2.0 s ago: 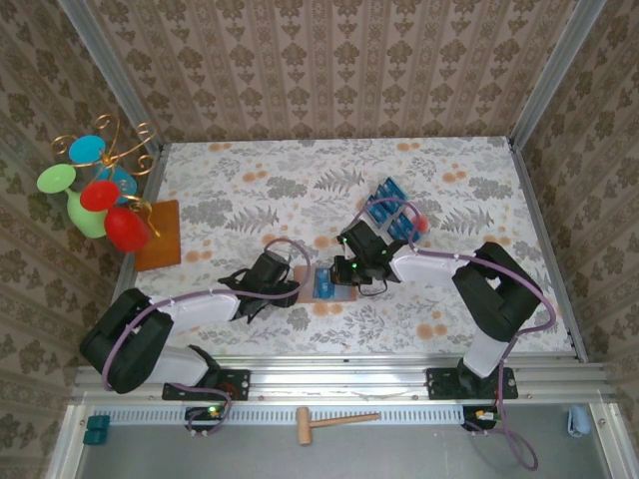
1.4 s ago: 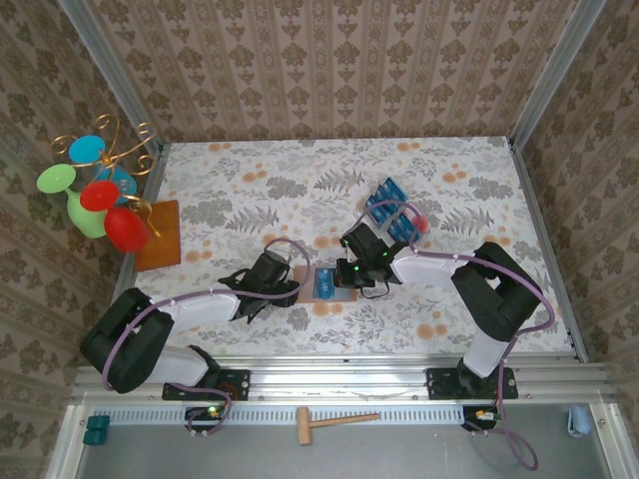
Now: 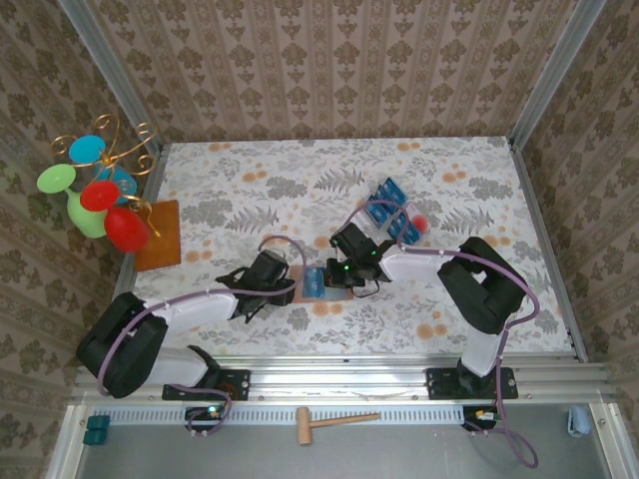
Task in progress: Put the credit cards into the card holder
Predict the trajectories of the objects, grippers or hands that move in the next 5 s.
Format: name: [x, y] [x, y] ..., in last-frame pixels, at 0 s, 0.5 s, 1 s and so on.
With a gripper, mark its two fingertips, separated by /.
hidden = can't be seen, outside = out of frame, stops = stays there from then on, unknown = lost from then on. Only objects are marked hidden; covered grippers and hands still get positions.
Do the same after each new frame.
robot's left gripper: [265, 284]/[287, 287] [268, 274]/[291, 276] [269, 277]/[291, 279] [270, 277]/[292, 279] [268, 275]/[290, 277] [257, 278]/[278, 277] stops
robot's right gripper: [326, 282]/[326, 282] [326, 283]/[326, 283] [324, 281]/[324, 281] [318, 281]/[318, 281] [313, 281]/[313, 281] [316, 276]/[316, 276] [320, 278]/[320, 278] [316, 279]/[316, 279] [313, 280]/[313, 280] [316, 278]/[316, 278] [328, 266]/[336, 266]

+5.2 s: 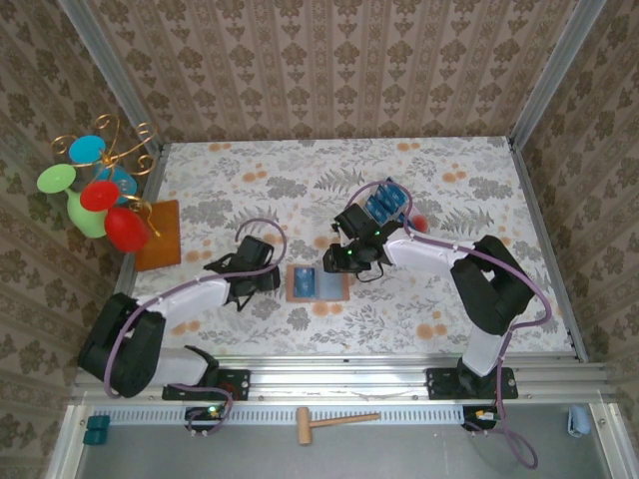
robot's left gripper: [249, 278]/[272, 276] [267, 276]/[290, 278] [273, 280]/[296, 284] [276, 280]/[298, 284] [277, 280]/[298, 283] [277, 280]/[298, 283] [277, 280]/[298, 283] [277, 279]/[298, 283] [275, 273]/[298, 277] [290, 282]/[311, 290] [299, 283]/[320, 293]

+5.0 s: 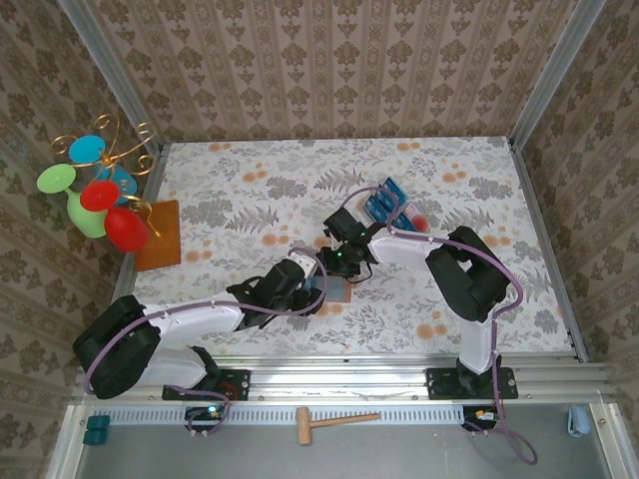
robot's left gripper: [299, 283]/[319, 294] [301, 281]/[321, 292] [300, 282]/[320, 293] [298, 285]/[318, 295] [298, 285]/[318, 295] [298, 285]/[318, 295] [298, 285]/[318, 295] [295, 282]/[316, 292] [270, 268]/[293, 271] [261, 284]/[285, 285] [263, 285]/[286, 285]
robot's right gripper: [316, 273]/[330, 274] [316, 273]/[330, 274] [318, 271]/[331, 272] [327, 270]/[341, 272] [325, 272]/[339, 275] [327, 275]/[341, 277] [329, 277]/[342, 280] [322, 275]/[336, 278] [319, 272]/[332, 275] [312, 270]/[325, 273] [305, 268]/[317, 271]

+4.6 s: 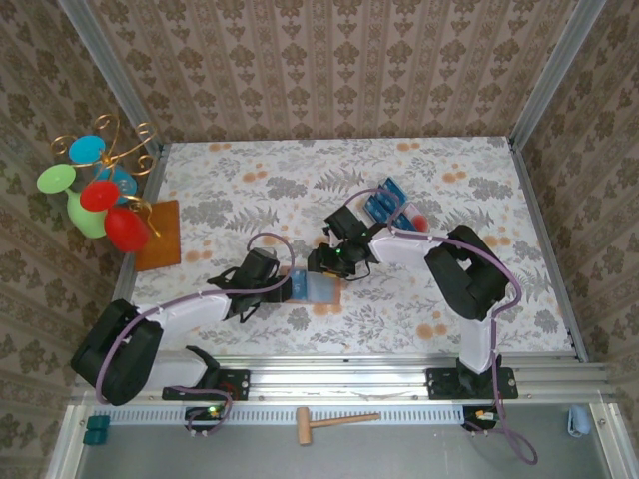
brown card holder: [310, 285] [309, 286] [309, 286] [309, 285] [324, 285] [345, 283] stops
blue credit card: [296, 284] [295, 284] [296, 284] [296, 284] [311, 285] [331, 285] stops
robot's left gripper: [262, 285]/[285, 285] [263, 285]/[285, 285] [267, 285]/[288, 286] [270, 284]/[292, 284] [274, 278]/[296, 279] [293, 267]/[316, 271] [299, 276]/[320, 283] stops
robot's right gripper: [310, 271]/[323, 274] [304, 270]/[318, 273] [325, 269]/[340, 269] [339, 281]/[352, 279] [356, 279]/[356, 279] [377, 272]/[392, 270] [358, 273]/[373, 272] [349, 278]/[363, 277] [352, 283]/[367, 283] [347, 283]/[361, 283] [340, 279]/[353, 281]

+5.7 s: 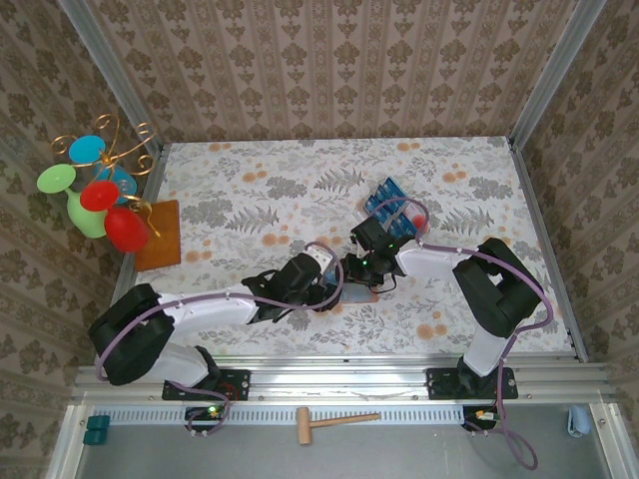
robot's left gripper: [316, 279]/[336, 290] [330, 282]/[349, 295] [330, 279]/[348, 291] [327, 282]/[345, 294] [326, 284]/[343, 296] [326, 284]/[343, 296] [326, 284]/[343, 296] [326, 284]/[343, 296] [314, 272]/[334, 284] [291, 264]/[313, 273] [289, 268]/[312, 276]
robot's right gripper: [339, 279]/[352, 281] [338, 279]/[351, 281] [338, 278]/[351, 281] [349, 271]/[363, 274] [355, 262]/[369, 266] [355, 263]/[369, 268] [353, 265]/[366, 270] [349, 265]/[362, 270] [340, 267]/[353, 271] [317, 274]/[331, 277] [315, 270]/[329, 273]

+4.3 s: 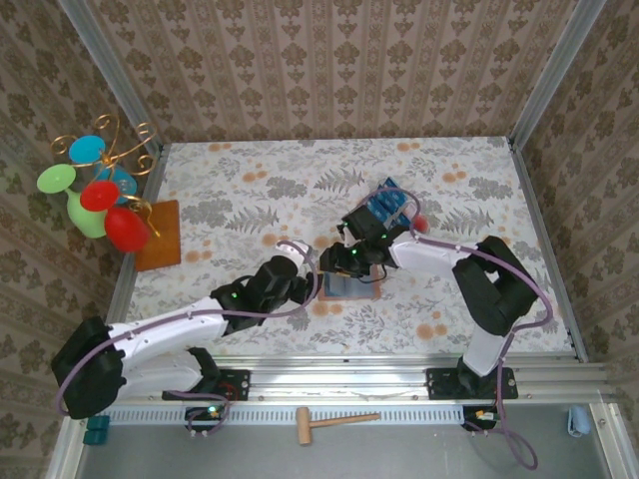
blue credit card: [404, 231] [404, 231] [404, 234] [403, 235] [404, 235] [405, 236] [401, 237] [390, 242] [379, 246] [368, 258] [357, 267]
robot's right gripper: [322, 269]/[336, 272] [315, 273]/[328, 276] [330, 230]/[343, 235] [386, 217]/[396, 216] [396, 224]/[404, 222] [399, 231]/[405, 229] [399, 231]/[400, 231] [394, 228]/[394, 228] [388, 217]/[388, 217] [375, 265]/[375, 265] [363, 265]/[363, 265]

